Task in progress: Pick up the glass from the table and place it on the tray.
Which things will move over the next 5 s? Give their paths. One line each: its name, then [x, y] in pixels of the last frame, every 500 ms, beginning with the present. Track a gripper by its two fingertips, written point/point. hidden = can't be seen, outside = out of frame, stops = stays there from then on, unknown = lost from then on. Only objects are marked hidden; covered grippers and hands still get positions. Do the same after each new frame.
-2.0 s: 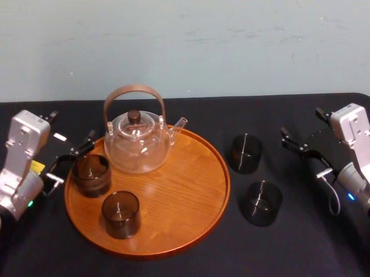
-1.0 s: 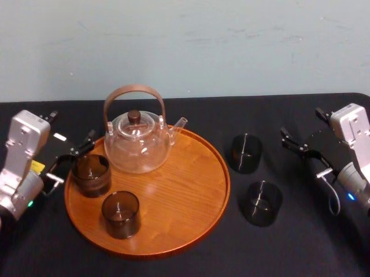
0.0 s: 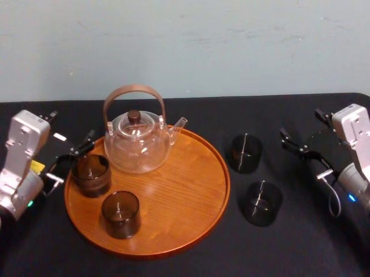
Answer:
robot's right gripper: [284, 128]/[317, 111] [288, 140]/[320, 123] [296, 163]/[327, 144] [294, 186]/[323, 164] [286, 203]/[312, 178] [277, 214]/[300, 187] [270, 213]/[293, 188] [262, 215]/[284, 190] [258, 213]/[280, 189] [252, 211]/[273, 187] [251, 210]/[272, 186]

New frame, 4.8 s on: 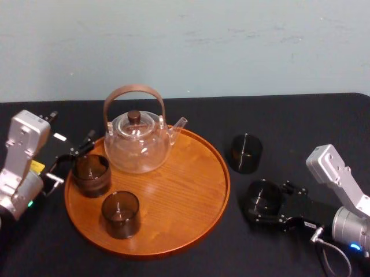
smoky brown glass: [262, 202] [263, 202] [264, 201] [265, 194] [261, 177] [242, 167] [218, 170] [202, 178] [196, 188] [194, 197] [193, 200]
robot's right gripper: [251, 210]/[272, 186] [252, 209]/[272, 187] [252, 208]/[271, 187] [253, 203]/[273, 181] [252, 183]/[272, 160] [231, 177]/[249, 152] [206, 180]/[222, 153] [191, 189]/[205, 161] [185, 201]/[198, 173] [185, 208]/[197, 180] [184, 211]/[197, 183]

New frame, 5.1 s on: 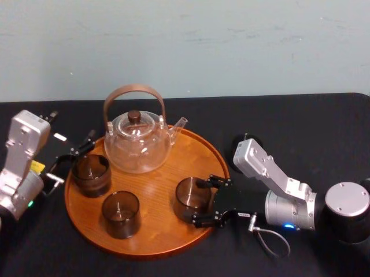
robot's right gripper: [184, 211]/[196, 183] [181, 212]/[194, 184] [181, 212]/[194, 183] [181, 213]/[195, 182] [189, 211]/[203, 180] [213, 211]/[227, 181] [242, 204]/[258, 175] [261, 191]/[282, 167] [271, 173]/[295, 154] [262, 166]/[285, 149] [250, 164]/[273, 146]

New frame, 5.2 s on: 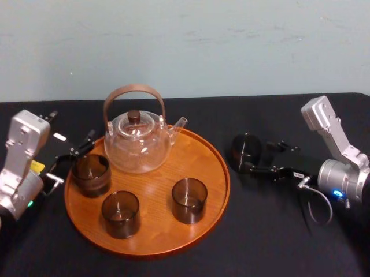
smoky brown glass: [246, 154] [246, 154] [246, 154] [246, 154] [246, 153] [247, 149] [247, 137] [235, 129] [213, 135] [201, 141] [194, 146]
robot's right gripper: [246, 163]/[268, 145] [240, 159]/[261, 142] [235, 156]/[257, 139] [232, 156]/[254, 139] [233, 155]/[253, 140] [234, 155]/[253, 140] [237, 136]/[257, 119] [222, 130]/[241, 111] [200, 138]/[217, 118] [188, 146]/[204, 126] [181, 152]/[198, 131]

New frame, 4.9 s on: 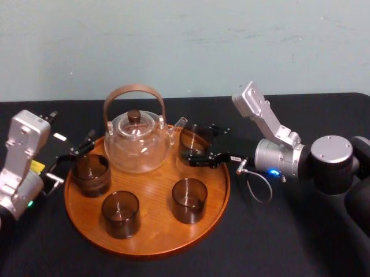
smoky brown glass: [195, 145] [193, 150] [192, 152] [192, 154] [193, 155] stops
robot's right gripper: [182, 150]/[198, 130] [180, 155]/[196, 134] [179, 157]/[195, 136] [180, 159]/[195, 138] [180, 161]/[196, 140] [180, 162]/[196, 141] [180, 163]/[197, 140] [181, 163]/[198, 140] [202, 164]/[219, 140] [234, 160]/[253, 136] [258, 135]/[285, 118]

